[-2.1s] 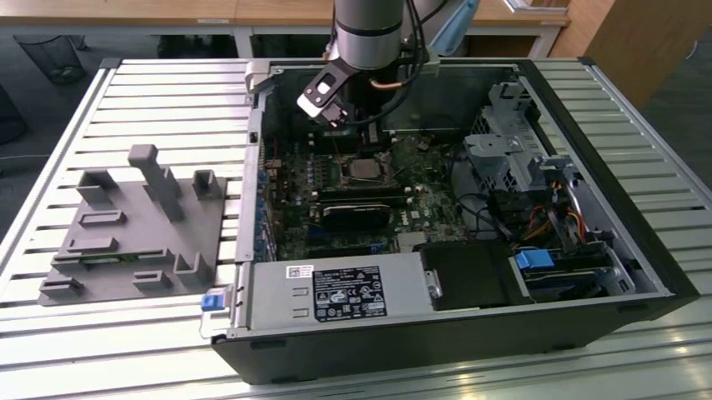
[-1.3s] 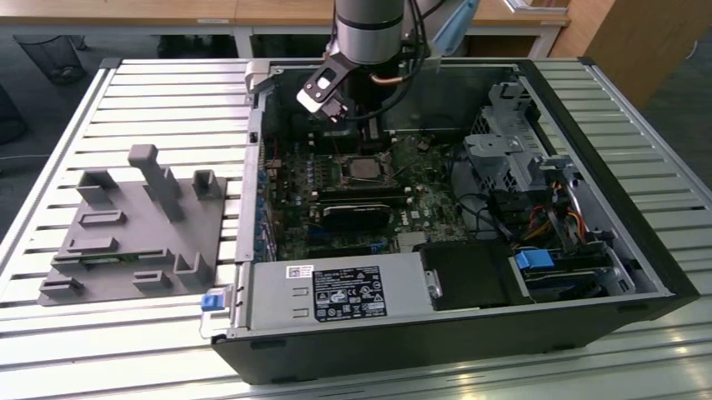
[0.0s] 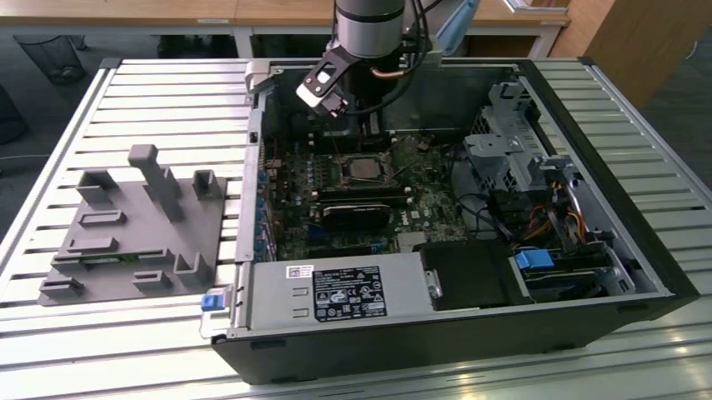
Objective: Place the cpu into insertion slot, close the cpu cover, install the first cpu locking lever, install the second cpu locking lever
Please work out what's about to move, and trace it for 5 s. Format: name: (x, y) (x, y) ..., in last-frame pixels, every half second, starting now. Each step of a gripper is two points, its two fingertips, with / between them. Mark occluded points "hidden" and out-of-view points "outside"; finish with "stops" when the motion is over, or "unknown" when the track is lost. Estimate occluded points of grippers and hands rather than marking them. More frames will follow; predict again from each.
gripper: (367, 158)/(367, 157) (367, 158)/(367, 158) (368, 158)/(368, 158) (369, 158)/(369, 158) (369, 154)/(369, 154) (370, 153)/(370, 153) (371, 152)/(371, 152) (374, 151)/(374, 151) (381, 151)/(381, 151) stops

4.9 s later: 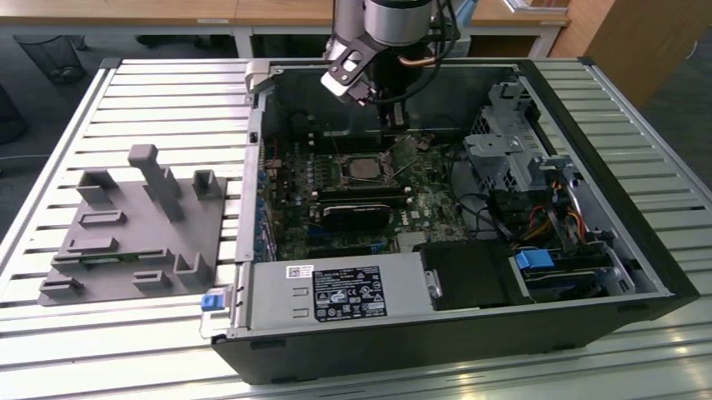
gripper: (386, 151)/(386, 150) (387, 150)/(387, 150) (388, 150)/(388, 150) (390, 150)/(390, 150) (392, 150)/(392, 150) (395, 150)/(395, 150) (398, 150)/(398, 150) stops

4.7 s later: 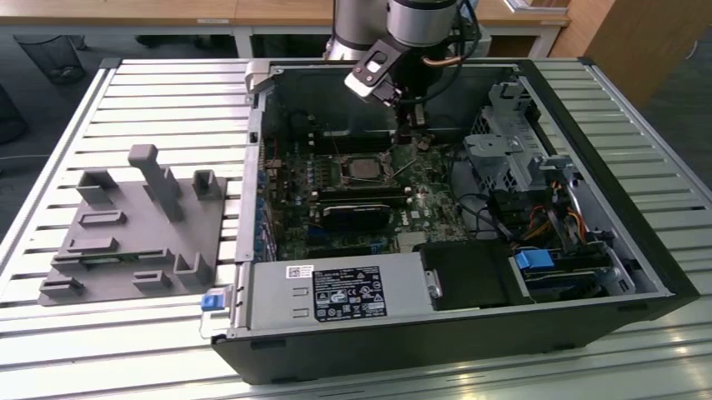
gripper: (402, 150)/(402, 150) (404, 150)/(404, 150) (408, 150)/(408, 150) (411, 149)/(411, 149) (414, 148)/(414, 148) (416, 148)/(416, 148) (418, 148)/(418, 148) (419, 148)/(419, 148) stops

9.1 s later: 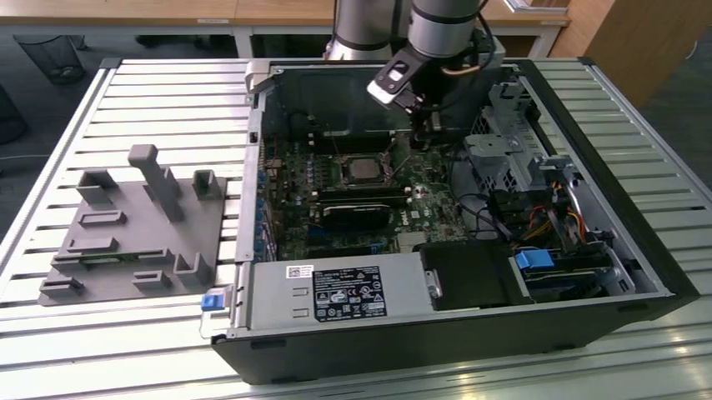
metal cpu locking lever: (400, 166) (399, 165) (397, 164) (395, 163) (393, 162) (390, 162) (388, 162) (385, 162) (384, 163) stops
gripper: (415, 153)/(415, 153) (412, 153)/(412, 153) (409, 154)/(409, 153) (405, 154)/(405, 154) (401, 154)/(401, 154) (396, 155)/(396, 154) (391, 155)/(391, 155) (387, 156)/(387, 156) (383, 157)/(382, 157) (379, 158)/(379, 157) (374, 158)/(374, 158)

